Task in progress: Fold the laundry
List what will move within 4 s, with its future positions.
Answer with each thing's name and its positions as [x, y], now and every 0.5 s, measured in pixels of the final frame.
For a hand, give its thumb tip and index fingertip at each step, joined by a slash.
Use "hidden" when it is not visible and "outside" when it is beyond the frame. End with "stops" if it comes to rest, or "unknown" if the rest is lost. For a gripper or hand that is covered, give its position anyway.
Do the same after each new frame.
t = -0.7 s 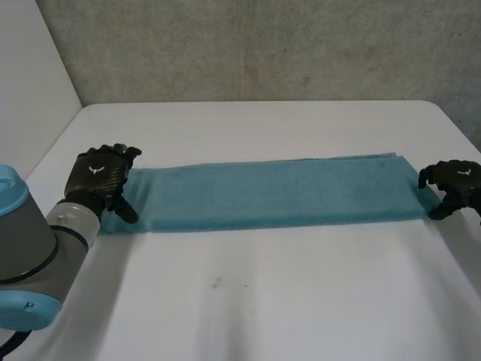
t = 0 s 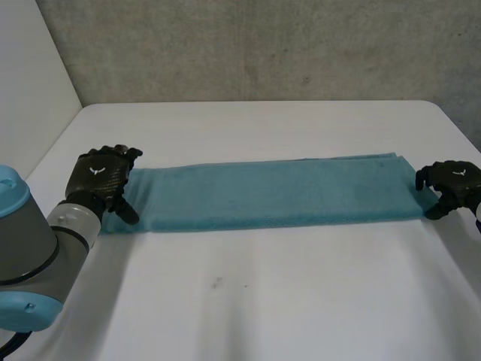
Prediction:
teal towel: [271, 194] [294, 198] [318, 202] [300, 203] [255, 202] [259, 202] [250, 204] [230, 208] [231, 208]
left hand: [135, 221]/[141, 153] [134, 220]/[140, 152] [133, 220]/[139, 151] [132, 219]/[138, 150] [132, 218]/[137, 149] [177, 213]/[189, 144] [173, 211]/[184, 142] [169, 216]/[175, 148] [203, 241]/[204, 181]
right hand: [428, 216]/[419, 189] outside outside outside [171, 205]/[153, 184] [319, 201]/[310, 152] [284, 216]/[277, 180] [212, 235]/[192, 188] [261, 223]/[252, 174]

